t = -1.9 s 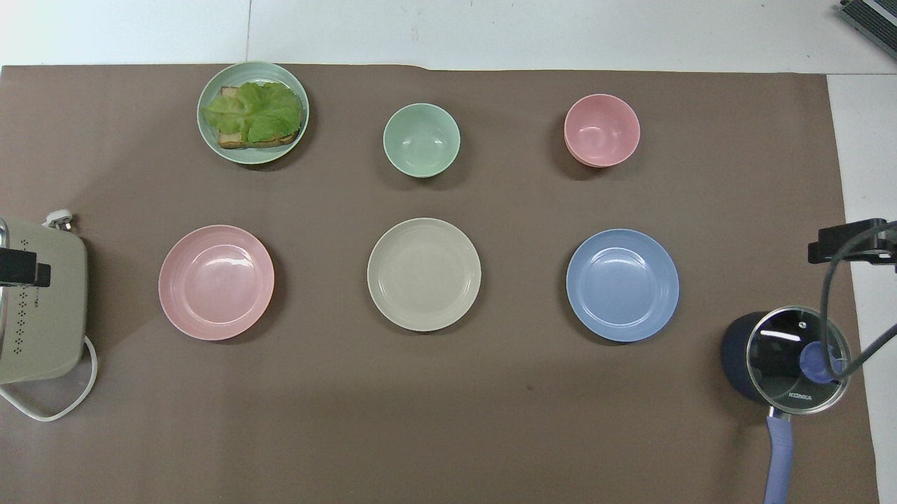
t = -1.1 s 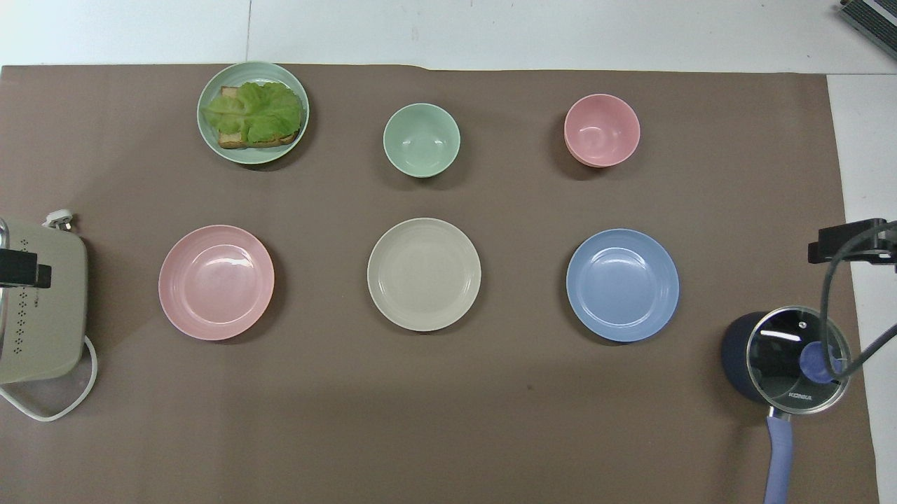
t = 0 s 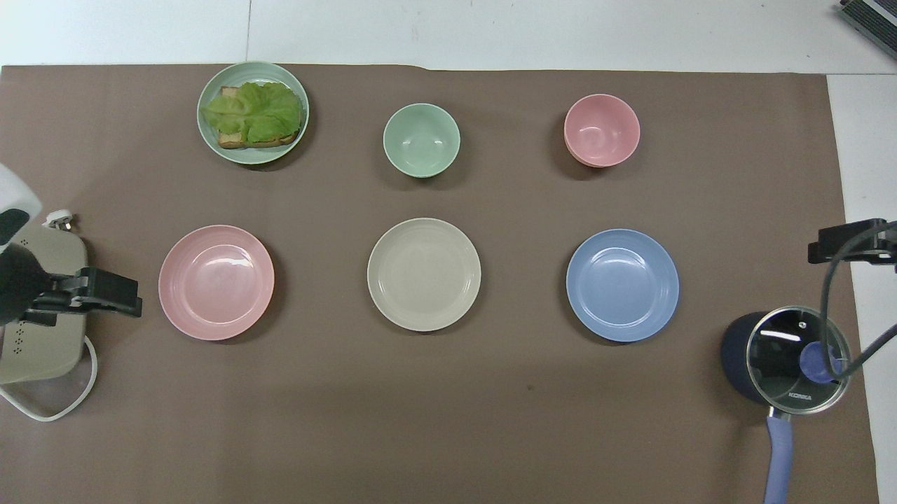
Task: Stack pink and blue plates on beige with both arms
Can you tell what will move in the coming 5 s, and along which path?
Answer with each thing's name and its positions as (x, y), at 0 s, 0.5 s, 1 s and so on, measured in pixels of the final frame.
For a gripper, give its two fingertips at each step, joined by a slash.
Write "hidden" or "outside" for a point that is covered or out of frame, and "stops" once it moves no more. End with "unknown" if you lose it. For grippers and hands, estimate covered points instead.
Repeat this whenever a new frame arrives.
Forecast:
pink plate: (216, 283) (216, 283) (216, 283) (216, 283) (218, 279) (216, 283) (254, 286) (397, 289) (427, 289) (426, 279) (425, 274)
robot's left gripper: (140, 304)/(62, 314) (158, 295)/(99, 312) (182, 296)/(134, 315) (181, 297)/(152, 317) (169, 308)/(168, 309) (153, 309)/(151, 310) (251, 315)/(249, 316) (345, 313)/(343, 314) (370, 309)/(369, 310) (385, 297)/(350, 313) (287, 255)/(232, 278)

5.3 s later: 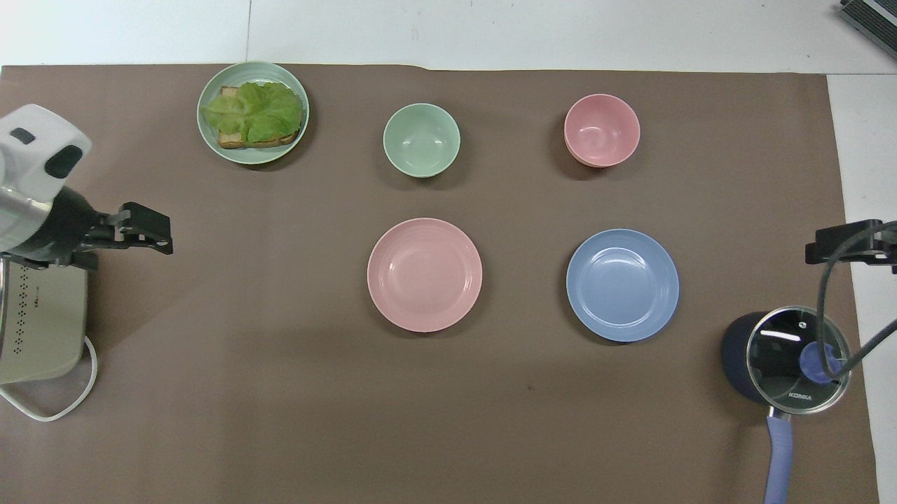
blue plate: (622, 284) (622, 284) (622, 284) (622, 284) (621, 284) (620, 283) (602, 281) (499, 270) (433, 272) (413, 270) (420, 272)
robot's left gripper: (166, 245)/(97, 261) (83, 240)/outside (68, 241)/outside stops
robot's right gripper: (894, 263)/(813, 254) (842, 271)/(770, 263) (751, 278)/(695, 276) (708, 277)/(666, 277) (683, 280)/(658, 280) (672, 279)/(669, 279) (654, 277)/(651, 277) (552, 270)/(549, 270) (477, 275)/(474, 275) (473, 271)/(470, 271) (479, 281)/(476, 280)

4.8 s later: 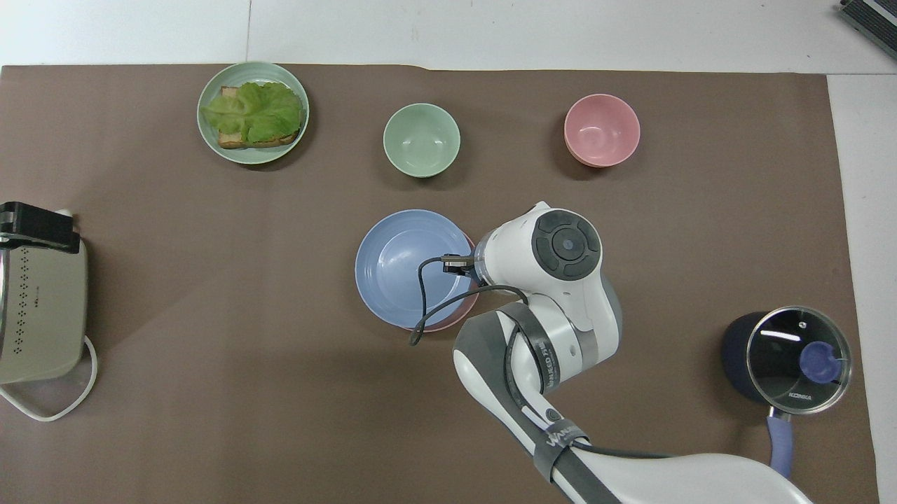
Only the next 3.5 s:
robot's right gripper: (476, 274)/(474, 274) (484, 279)/(481, 279) (503, 264)/(469, 262) (623, 221)/(570, 207) (762, 240)/(695, 220) outside/(824, 222) (893, 223)/(809, 207) (889, 224)/(806, 208)

